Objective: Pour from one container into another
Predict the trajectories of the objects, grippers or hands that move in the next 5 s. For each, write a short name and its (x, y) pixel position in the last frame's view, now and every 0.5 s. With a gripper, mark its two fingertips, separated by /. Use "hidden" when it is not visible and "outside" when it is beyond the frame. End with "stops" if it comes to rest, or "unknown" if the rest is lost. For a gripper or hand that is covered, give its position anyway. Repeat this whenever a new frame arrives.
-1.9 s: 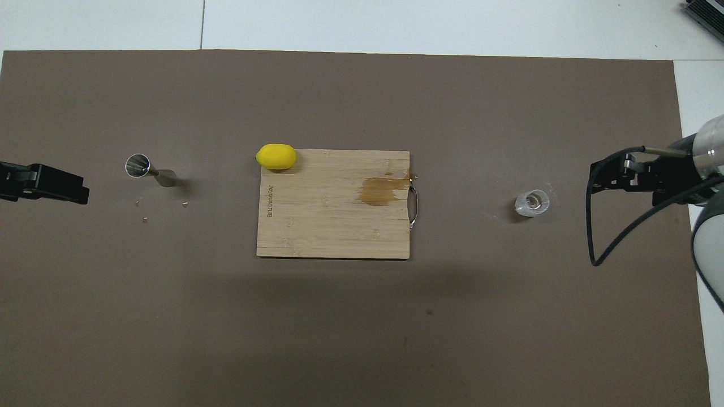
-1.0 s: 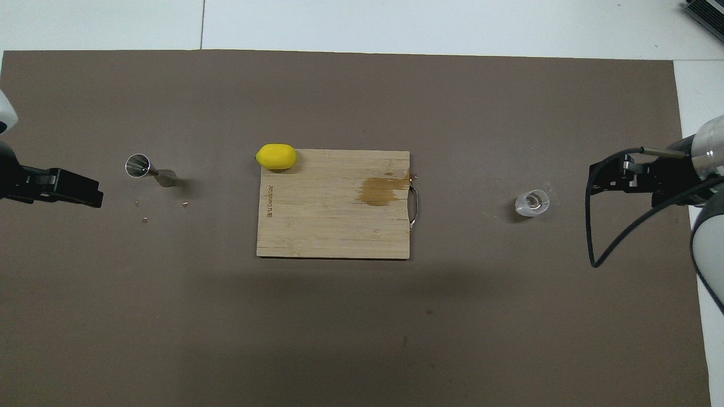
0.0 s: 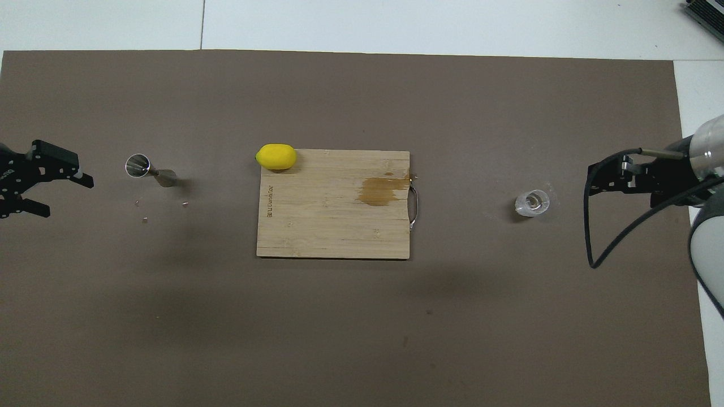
metal jigger: (150, 171) (150, 171) (150, 171) (150, 171) (150, 171) (150, 171) (150, 171) (151, 171) (170, 167) (211, 160) (295, 148)
robot's left gripper: (88, 183)/(47, 210) (81, 145)/(76, 194) (93, 153)/(101, 197) (106, 153)/(121, 193) (120, 149)/(136, 188) (131, 151)/(147, 189) (135, 151)/(150, 186) (142, 156)/(151, 177) (157, 149)/(165, 170) (220, 140)/(226, 165) (311, 128)/(324, 151)
robot's right gripper: (652, 199)/(591, 188) (654, 199)/(593, 188) (653, 200)/(593, 188) (653, 200)/(593, 188) (653, 200)/(593, 188) (651, 200)/(591, 188) (654, 200)/(593, 188) (663, 200)/(602, 187) (660, 204)/(603, 182) (642, 207)/(595, 172) (631, 209)/(596, 170)

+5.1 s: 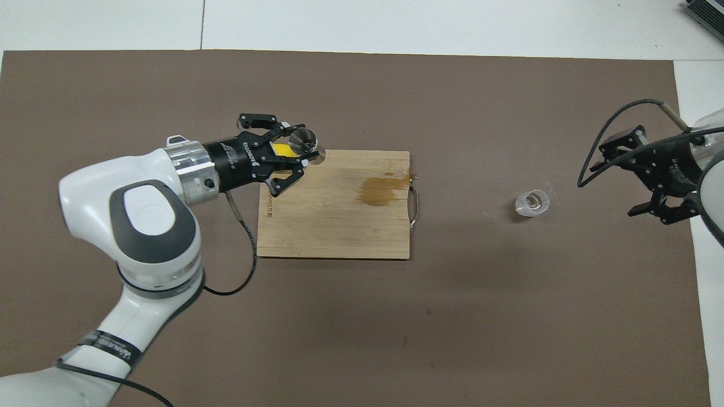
metal jigger: (308, 146) (375, 178) (380, 181) stops
clear shot glass: (532, 203) (532, 203) (532, 203) (532, 203) (532, 203) (532, 203) (532, 203) (532, 203) (532, 203) (530, 197) (510, 181)
robot's left gripper: (323, 132)/(337, 155) (372, 163)/(385, 183) (382, 166)/(395, 186) (381, 166)/(393, 186) (379, 154)/(401, 193) (380, 148)/(394, 195) (336, 157)/(325, 205) (267, 144)/(240, 185) (180, 145)/(138, 169) (120, 174)/(67, 180) (89, 187)/(27, 189)
robot's right gripper: (628, 212)/(594, 172) (602, 217)/(584, 177) (584, 218)/(581, 176) (566, 215)/(575, 176) (543, 220)/(557, 185) (527, 223)/(542, 189) (526, 222)/(542, 190) (522, 218)/(541, 186) (519, 208)/(530, 191) (520, 203)/(531, 185) (498, 189)/(508, 168)

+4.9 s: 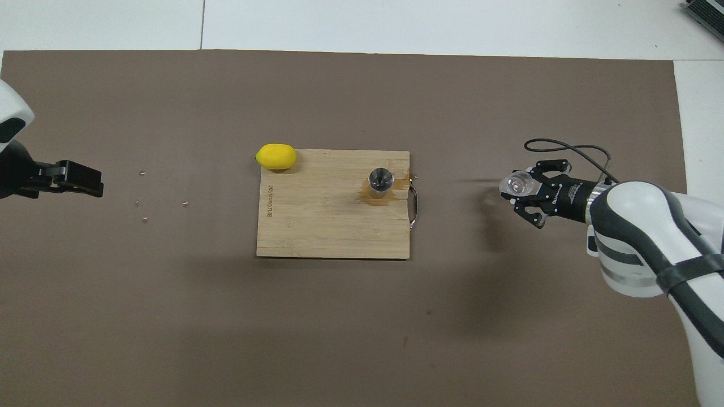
clear shot glass: (517, 185) (490, 169) (450, 162) (424, 157) (412, 159) (409, 165) (406, 169) (401, 175) (396, 177) hidden hidden
robot's left gripper: (96, 189)/(35, 191) (89, 187)/(27, 189) (83, 187)/(21, 189) (89, 192)/(28, 195) (86, 192)/(25, 195) (81, 189)/(20, 193) (92, 186)/(30, 188) (88, 186)/(25, 188) stops
robot's right gripper: (504, 194)/(514, 174) (477, 180)/(485, 157) (447, 177)/(450, 153) (422, 174)/(423, 149) (411, 176)/(410, 152) (414, 177)/(412, 152) (410, 180)/(407, 156) (408, 182)/(403, 158) stops

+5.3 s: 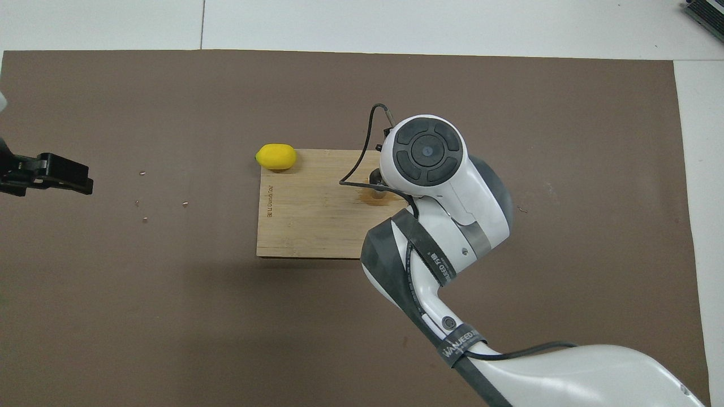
clear shot glass: hidden hidden hidden hidden hidden (396, 175) (397, 174) (401, 169) (405, 161) (426, 153) (460, 159)
robot's right gripper: (406, 181)/(398, 157) (404, 182)/(395, 158) (404, 181)/(395, 158) (404, 182)/(395, 158) (405, 180)/(397, 156) (406, 179)/(399, 155) (406, 178)/(401, 154) (407, 178)/(403, 153) (407, 176)/(404, 151) (432, 168)/(431, 144) (473, 181)/(473, 159)

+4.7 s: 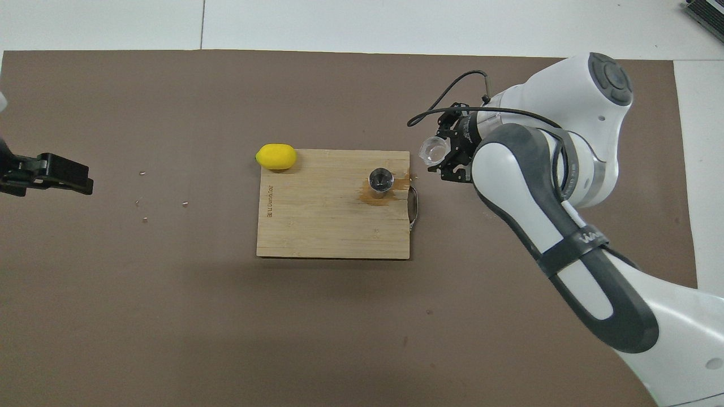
clear shot glass: (434, 150) (471, 164) (512, 192) (528, 206) (543, 207) (551, 208) stops
robot's right gripper: (448, 170)/(446, 146) (483, 185)/(484, 163) (505, 202)/(506, 181) (520, 217)/(520, 196) (537, 217)/(537, 196) (558, 227)/(559, 191) (594, 226)/(592, 185) (575, 238)/(556, 199) (555, 236)/(518, 212) (603, 221)/(554, 200) (672, 199)/(609, 178)

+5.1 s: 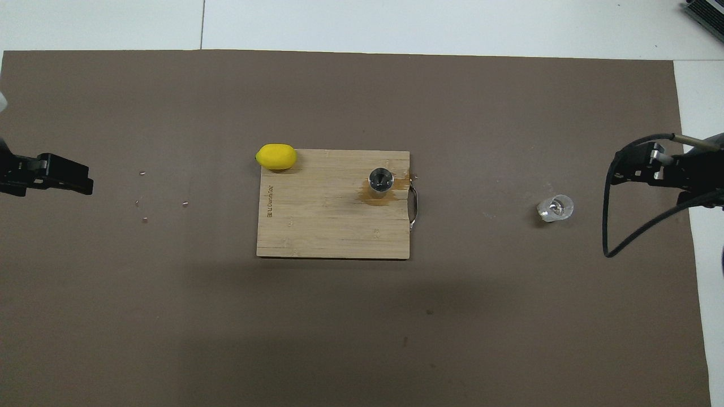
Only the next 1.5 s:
robot's left gripper: (85, 186)/(22, 189) (85, 186)/(22, 189) (85, 187)/(22, 189) (99, 176)/(36, 176)
robot's right gripper: (678, 199)/(614, 178) (672, 202)/(610, 186) (668, 206)/(607, 190) (671, 207)/(609, 193)

